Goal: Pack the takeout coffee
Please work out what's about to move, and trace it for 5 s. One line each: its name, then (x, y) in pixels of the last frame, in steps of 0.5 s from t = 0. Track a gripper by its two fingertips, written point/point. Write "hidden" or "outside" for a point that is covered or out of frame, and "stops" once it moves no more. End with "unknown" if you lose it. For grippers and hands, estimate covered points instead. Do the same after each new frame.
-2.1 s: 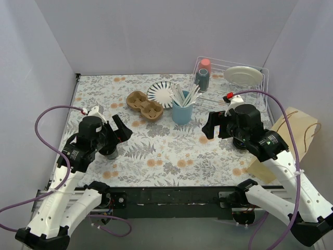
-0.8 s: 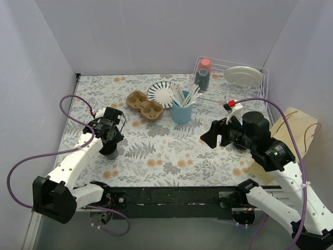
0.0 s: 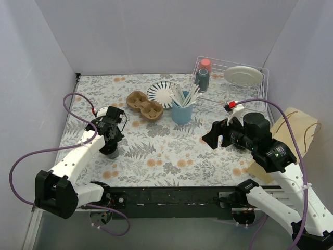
translucent dark coffee cup: (109, 149) (108, 149) (108, 148) (109, 147) (110, 142) (110, 135) (109, 129) (124, 125) (149, 134) (165, 145) (170, 145)
dark coffee cup: (110, 151) (109, 150) (109, 149) (110, 148) (112, 145) (112, 143) (113, 141) stops
robot's left gripper: (114, 141)/(116, 140) (112, 141)/(114, 140) (112, 140)/(113, 140) (112, 140)/(113, 139) (111, 135)/(112, 135) (110, 130)/(111, 129) (111, 122)/(112, 121) (125, 115)/(126, 115) (160, 129)/(161, 129) (171, 139)/(172, 139) (174, 137)/(182, 138)
robot's right gripper: (203, 137)/(216, 130) (203, 137)/(217, 131) (203, 138)/(217, 131) (203, 138)/(217, 131) (203, 138)/(216, 132) (203, 139)/(216, 133) (203, 139)/(216, 133) (203, 138)/(216, 132) (206, 138)/(219, 132) stops

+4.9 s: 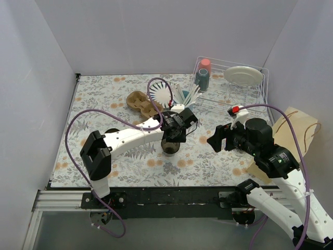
black cup lid: hidden (241, 140) (242, 140) (242, 140) (242, 140) (242, 138) (239, 135) (228, 125) (241, 135) (242, 136) (243, 136)
robot's left gripper: (173, 139)/(180, 139) (154, 133)/(163, 132) (152, 140)/(161, 139) (153, 139)/(162, 139) (151, 140)/(161, 140) (150, 140)/(160, 140) (150, 140)/(160, 140) (151, 136)/(161, 135) (150, 135)/(161, 134) stops
robot's right gripper: (207, 139)/(222, 133) (210, 135)/(226, 131) (229, 133)/(239, 132) (235, 133)/(243, 134) (236, 134)/(239, 134) (237, 133)/(238, 133) (235, 133)/(237, 133) (223, 120)/(224, 120) (238, 128)/(239, 128) (239, 133)/(240, 133) (238, 134)/(240, 134)

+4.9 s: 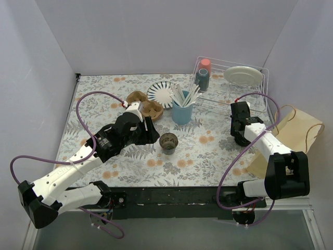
black cup lid: (243, 136) (243, 136) (243, 136) (244, 136) (245, 136) (244, 134) (228, 119) (200, 116) (197, 117) (198, 119) (198, 120)
robot's left gripper: (148, 135)/(159, 135) (147, 136)/(158, 135) (147, 136)/(158, 135) (146, 136)/(158, 135) (146, 136)/(158, 135) (146, 136)/(157, 135) (150, 136)/(161, 135) (172, 134)/(178, 129) (182, 124)/(184, 119) (190, 121)/(192, 117) (195, 122)/(195, 121)
robot's right gripper: (238, 134)/(240, 134) (238, 133)/(240, 134) (239, 133)/(240, 133) (238, 133)/(242, 134) (240, 133)/(242, 134) (240, 130)/(241, 131) (221, 118)/(222, 118) (197, 118)/(197, 118) (200, 122)/(200, 122) stops

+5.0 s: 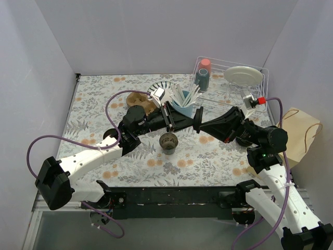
black cup lid: (198, 120) (196, 122) (166, 129) (159, 138) (165, 136) (167, 138) (169, 140) stops
robot's left gripper: (195, 122)/(195, 121) (190, 123)/(191, 122) (156, 130)/(157, 129) (151, 136)/(153, 136) (157, 135)/(158, 135) (158, 136)/(160, 136) (159, 138)/(161, 138) (157, 140)/(163, 140) (156, 138)/(164, 137) (158, 140)/(166, 139) (159, 142)/(165, 141)
robot's right gripper: (200, 125)/(200, 124) (200, 127)/(201, 119) (202, 124)/(215, 120) (204, 130)/(218, 127) (204, 131)/(218, 127) (204, 131)/(218, 127) (204, 131)/(218, 128) (204, 131)/(217, 128) (189, 135)/(199, 133) (179, 138)/(188, 138) (174, 139)/(183, 138)

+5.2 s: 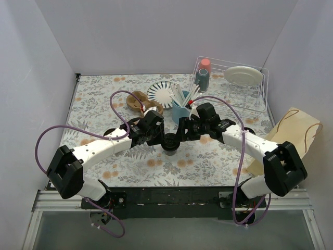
robot's right gripper: (173, 140)/(182, 139) (173, 139)/(179, 139) (173, 139)/(177, 139) (172, 139)/(177, 139) (172, 140)/(177, 140) (173, 141)/(181, 141) (180, 134)/(186, 133) (177, 137)/(183, 135) (178, 138)/(181, 137) (177, 138)/(182, 137) (183, 134)/(187, 134)

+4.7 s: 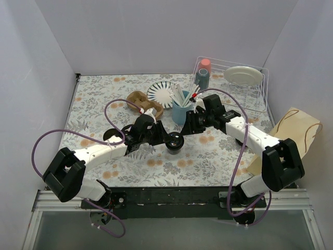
robot's right gripper: (181, 134)/(185, 133) (182, 134)/(186, 134) (182, 136)/(185, 136) (183, 135)/(186, 135) (186, 141)/(190, 140) (183, 143)/(186, 142) (181, 142)/(190, 141) (177, 137)/(186, 136) (177, 138)/(182, 138) stops

